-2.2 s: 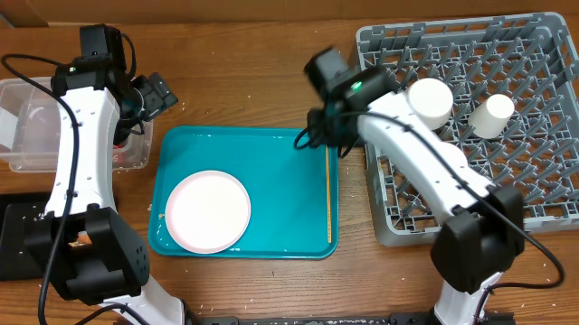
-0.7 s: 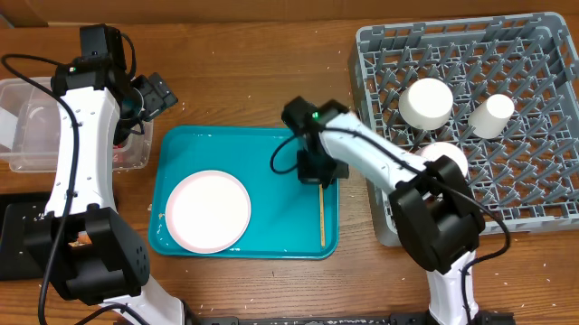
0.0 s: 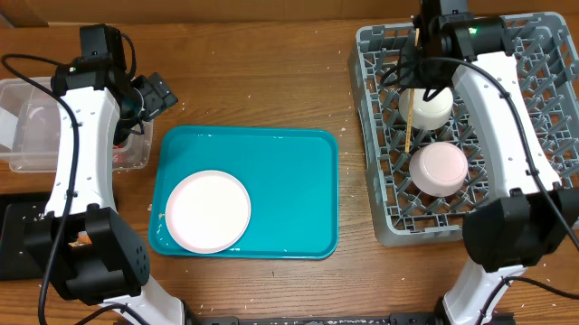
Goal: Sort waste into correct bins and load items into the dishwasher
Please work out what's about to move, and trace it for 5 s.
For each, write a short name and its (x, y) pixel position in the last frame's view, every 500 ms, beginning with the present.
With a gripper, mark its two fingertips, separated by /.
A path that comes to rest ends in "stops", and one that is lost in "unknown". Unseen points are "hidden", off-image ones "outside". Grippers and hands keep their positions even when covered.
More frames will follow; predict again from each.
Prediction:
wooden chopstick: (412, 90) (399, 119) (399, 119) (399, 119) (399, 119) (399, 120) (398, 122) (397, 121) (394, 121) hidden hidden
robot's right gripper: (412, 78)/(412, 78) (384, 92)/(409, 92) (386, 86)/(429, 90) (390, 69)/(421, 75) (389, 74)/(415, 80) (403, 81)/(409, 82) (408, 83)/(408, 83) (378, 81)/(407, 86) (371, 81)/(398, 85) (378, 76)/(379, 76) (372, 79)/(395, 83)

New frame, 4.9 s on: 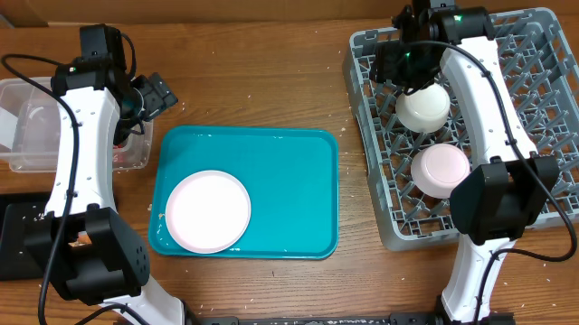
pink plate: (208, 211) (208, 211) (208, 211) (208, 211) (208, 211) (205, 211) (239, 189) (250, 158) (261, 128) (366, 72) (471, 15)
robot's right gripper: (371, 78)/(394, 81) (337, 79)/(371, 82) (245, 159)/(271, 149) (236, 189)/(256, 181) (245, 197)/(261, 191) (247, 207)/(251, 205) (278, 186)/(279, 186) (287, 178)/(287, 178) (311, 130)/(311, 130) (476, 52)/(477, 52) (553, 39)/(553, 39)

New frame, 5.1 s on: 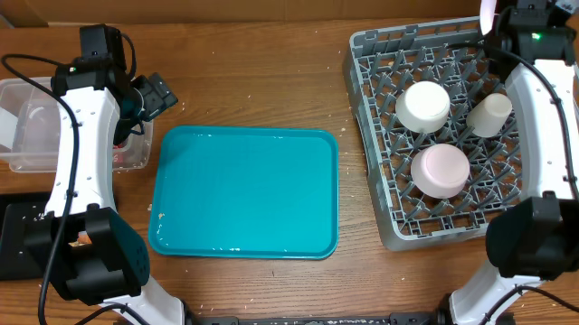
pink plate: (492, 4) (480, 21) (475, 46) (473, 54) stops
robot's right gripper: (551, 37)/(552, 37) (524, 51)/(524, 51) (518, 54)/(520, 54) (486, 45)/(534, 57) (481, 60)/(540, 81) (479, 141)/(528, 173) (452, 169)/(495, 199) (442, 170)/(485, 198) (435, 169)/(481, 182) (411, 171)/(454, 169) (409, 181)/(453, 173)

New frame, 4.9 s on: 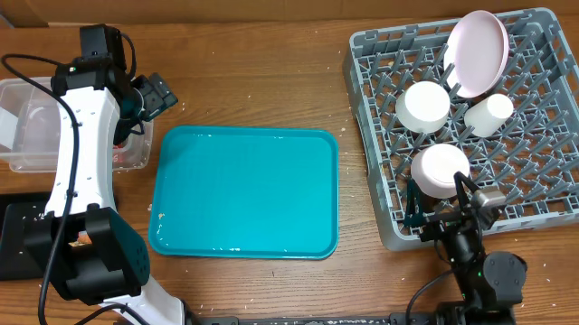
robot's left gripper: (131, 130)/(168, 102) (131, 130)/(168, 102) (131, 130)/(168, 102) (131, 130)/(168, 102) (131, 130)/(168, 102) (135, 146)/(176, 124) (192, 136)/(237, 137) (187, 172)/(232, 176) (179, 179)/(226, 187) (159, 190)/(209, 193) (137, 194)/(187, 190)

